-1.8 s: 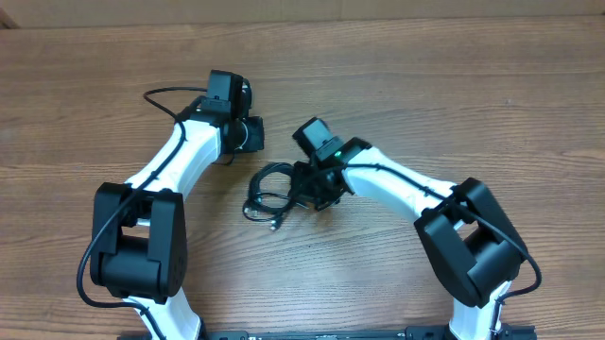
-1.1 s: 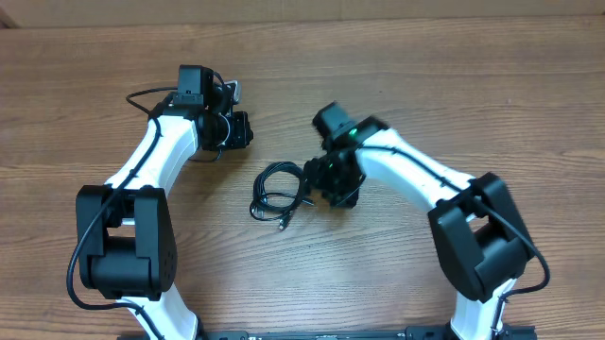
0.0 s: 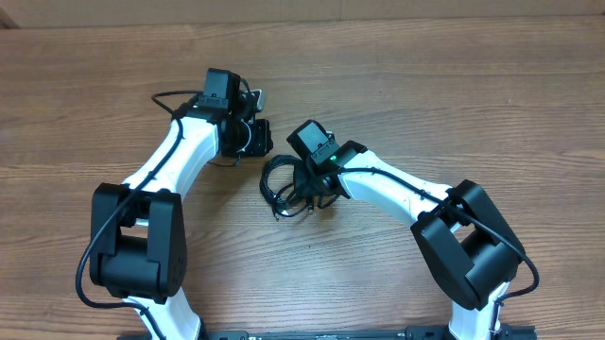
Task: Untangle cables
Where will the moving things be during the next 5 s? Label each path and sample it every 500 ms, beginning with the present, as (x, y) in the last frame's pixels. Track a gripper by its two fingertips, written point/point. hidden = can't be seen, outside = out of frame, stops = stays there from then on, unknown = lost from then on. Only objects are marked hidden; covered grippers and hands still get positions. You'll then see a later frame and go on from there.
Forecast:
black coiled cable bundle: (286, 186) (286, 186) (286, 186) (288, 187) (294, 189) (296, 190) (293, 186) (294, 182) (297, 181) (300, 190) (300, 196)
robot's left gripper: (268, 146)/(271, 145) (264, 161)/(266, 160) (264, 169)/(269, 168) (259, 175)/(265, 174) (268, 182)/(272, 181) (272, 183)/(272, 183) (275, 172)/(275, 172) (280, 159)/(280, 159) (284, 149)/(284, 149) (272, 156)/(273, 156) (238, 188)/(248, 182)
robot's right gripper: (305, 185)/(313, 185) (307, 179)/(329, 182) (298, 193)/(319, 196) (302, 193)/(314, 195) (303, 194)/(314, 195) (308, 195)/(313, 195) (311, 195)/(311, 195) (311, 194)/(311, 194) (311, 196)/(313, 196) (320, 200)/(326, 198) (320, 199)/(328, 196)

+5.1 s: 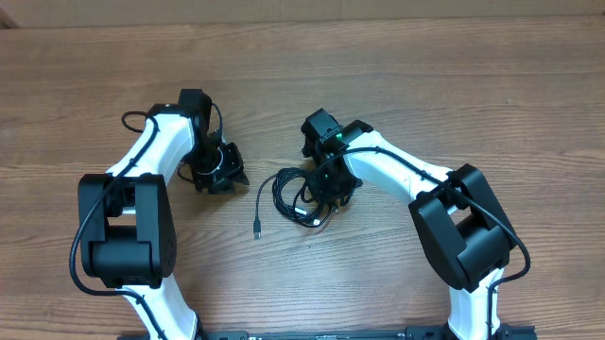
robot's left gripper: (234, 190)/(247, 183) (256, 182)/(271, 177) (258, 178)/(273, 172) (257, 187)/(274, 180) (265, 193)/(286, 186) (266, 196)/(283, 191) (265, 201)/(280, 197) (266, 200)/(281, 196) (267, 199)/(283, 194) (277, 190)/(288, 186) (281, 196)/(289, 193)
robot's right gripper: (319, 199)/(328, 195) (296, 203)/(332, 190) (330, 152)/(366, 154) (355, 139)/(390, 147) (355, 139)/(390, 147) (353, 140)/(387, 148) (336, 174)/(357, 177) (325, 195)/(345, 197) (326, 199)/(336, 200) (323, 199)/(329, 200) (322, 199)/(328, 200)

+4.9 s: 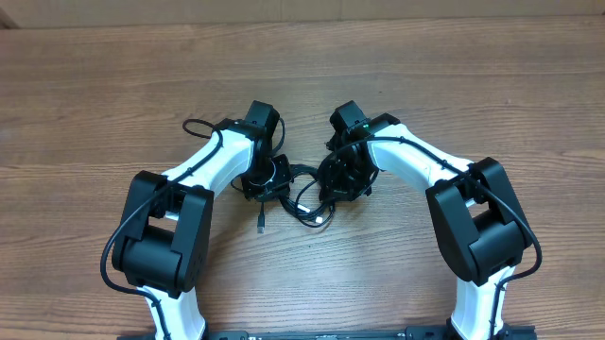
black coiled cable bundle: (304, 195) (306, 195) (306, 195) (306, 195) (306, 195) (306, 195) (306, 195) (306, 193) (307, 186) stops
robot's left gripper: (280, 197)/(288, 193) (285, 196)/(293, 192) (286, 198)/(296, 193) (283, 197)/(294, 191) (287, 197)/(296, 193) (290, 198)/(297, 195) (291, 198)/(298, 195) (294, 195)/(301, 192) (299, 192)/(299, 192) (292, 172)/(292, 172) (278, 161)/(278, 161)

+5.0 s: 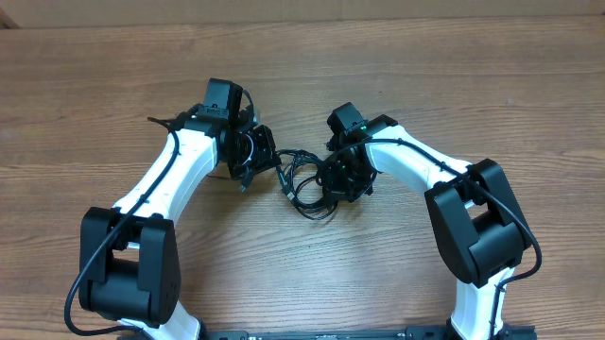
black coiled cable bundle: (304, 182) (302, 190) (302, 191) (299, 190) (296, 183) (295, 180) (297, 172) (301, 172) (305, 177) (308, 180) (311, 182)
robot's left gripper: (278, 161)/(278, 161) (255, 172)/(256, 172) (243, 177)/(249, 175) (266, 180)/(273, 178) (271, 184)/(285, 180) (278, 181)/(279, 180) (278, 166)/(278, 166) (285, 165)/(286, 165) (295, 169)/(296, 169) (295, 169)/(296, 169) (295, 164)/(304, 174)
robot's right gripper: (329, 199)/(329, 199) (328, 199)/(328, 199) (330, 200)/(330, 200) (324, 201)/(324, 201) (316, 196)/(316, 196) (312, 194)/(313, 194) (323, 184)/(328, 186) (345, 169)/(350, 171) (330, 174)/(337, 176) (330, 176)/(330, 176) (329, 178)/(329, 178)

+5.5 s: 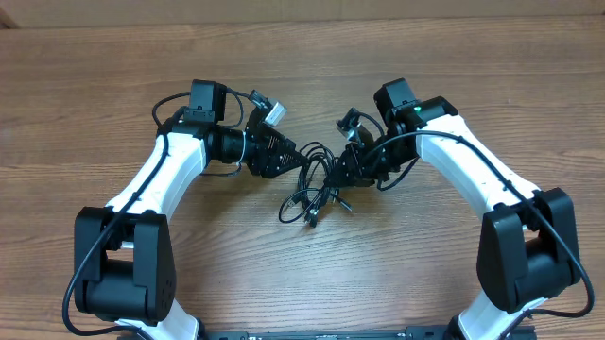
black coiled cable bundle: (315, 184) (311, 190) (312, 195) (314, 197) (315, 197) (320, 197) (336, 196) (348, 201) (353, 203) (348, 205) (337, 204)
robot's left gripper: (295, 147)/(306, 159) (293, 147)/(304, 159) (306, 158)/(314, 170) (306, 160)/(315, 174) (304, 161)/(312, 174) (304, 159)/(313, 170) (303, 160)/(312, 170) (293, 161)/(306, 168) (277, 164)/(295, 168) (278, 168)/(292, 170) (269, 174)/(287, 178)
robot's right gripper: (328, 185)/(328, 185) (322, 193)/(322, 193) (321, 196)/(321, 196) (321, 198)/(321, 198) (321, 198)/(321, 198) (326, 201)/(326, 201) (351, 193)/(361, 193) (357, 184)/(389, 187) (359, 195)/(402, 207) (365, 222)/(373, 225) (354, 207)/(365, 200)

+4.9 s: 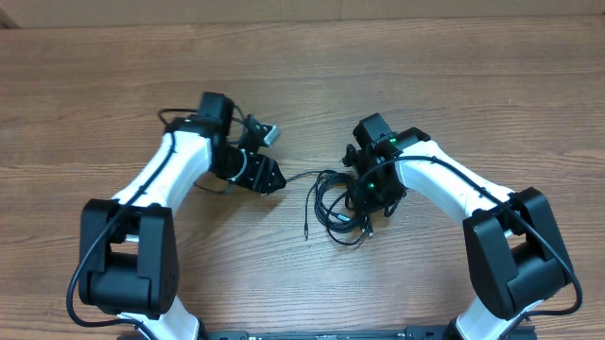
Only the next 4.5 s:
black coiled cable bundle: (337, 204) (337, 204) (337, 204) (337, 204) (337, 205) (338, 205) (341, 205) (342, 194) (345, 189) (354, 184)
robot's left gripper: (269, 180)/(284, 183) (286, 171)/(301, 177) (305, 172)/(325, 181) (306, 178)/(325, 184) (318, 179)/(331, 184) (324, 183)/(329, 185) (327, 185)/(327, 185) (328, 173)/(328, 173) (332, 171)/(332, 171) (322, 178)/(322, 178)
robot's right gripper: (358, 210)/(364, 207) (337, 194)/(369, 184) (357, 206)/(381, 210) (358, 202)/(374, 205) (357, 197)/(371, 200) (359, 198)/(368, 199) (352, 195)/(374, 199) (346, 190)/(376, 196) (359, 193)/(394, 196) (378, 191)/(414, 195)

